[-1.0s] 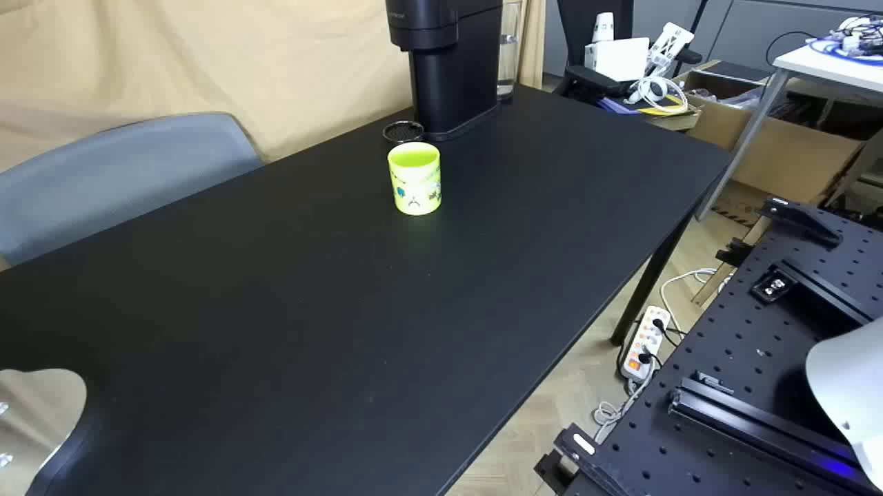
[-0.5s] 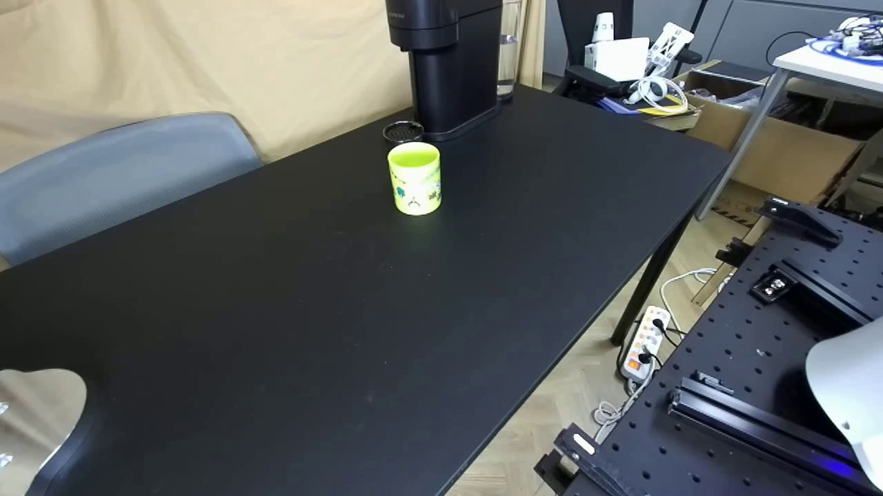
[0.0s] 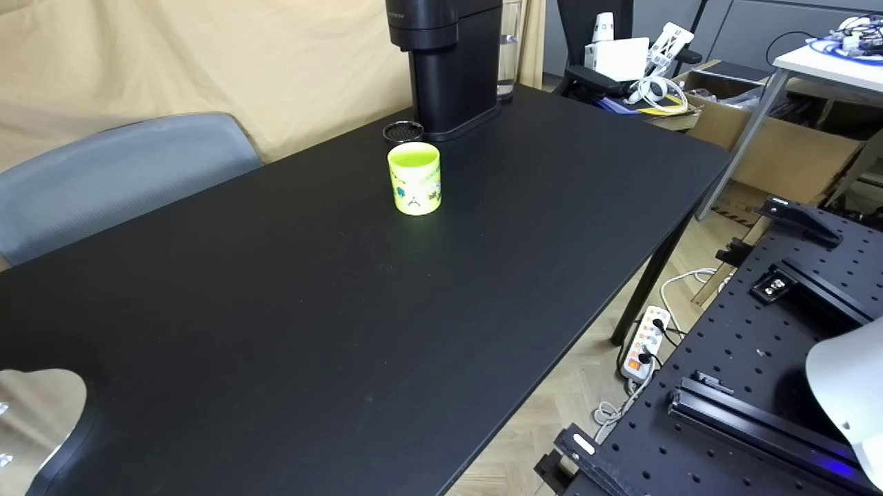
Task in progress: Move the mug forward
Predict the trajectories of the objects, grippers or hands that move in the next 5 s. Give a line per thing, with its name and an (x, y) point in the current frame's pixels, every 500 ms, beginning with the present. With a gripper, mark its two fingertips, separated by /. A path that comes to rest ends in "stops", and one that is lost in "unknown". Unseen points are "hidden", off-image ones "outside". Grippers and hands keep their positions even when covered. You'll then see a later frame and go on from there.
lime green patterned mug: (415, 179) (415, 179) (415, 179) (415, 179) (415, 179) (415, 179) (413, 179) (400, 175) (400, 170) (412, 177) (427, 198)
gripper: outside (542, 15)/(526, 43) (453, 125)/(453, 154) (434, 130)/(436, 157) (424, 141)/(430, 171) (405, 161)/(411, 191) (401, 175)/(404, 195) (401, 180)/(401, 184) (401, 176)/(401, 179) (413, 174)/(414, 177) (436, 213)/(437, 216)

